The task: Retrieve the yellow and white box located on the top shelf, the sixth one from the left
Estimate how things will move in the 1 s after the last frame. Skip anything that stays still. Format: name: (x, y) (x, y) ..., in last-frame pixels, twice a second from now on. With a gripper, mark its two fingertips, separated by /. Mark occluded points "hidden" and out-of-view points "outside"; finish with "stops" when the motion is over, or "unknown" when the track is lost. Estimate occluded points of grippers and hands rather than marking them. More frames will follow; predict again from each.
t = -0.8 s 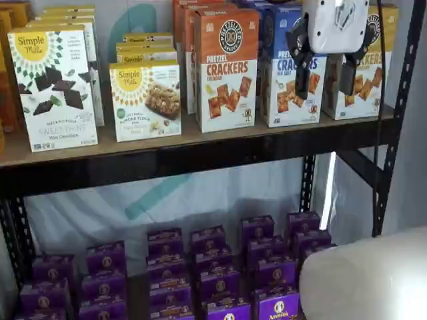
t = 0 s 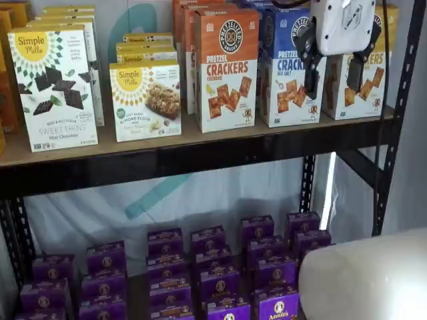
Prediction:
white gripper with black fingers: (312, 98)/(354, 92) (323, 81)/(362, 78) (334, 48)/(366, 48)

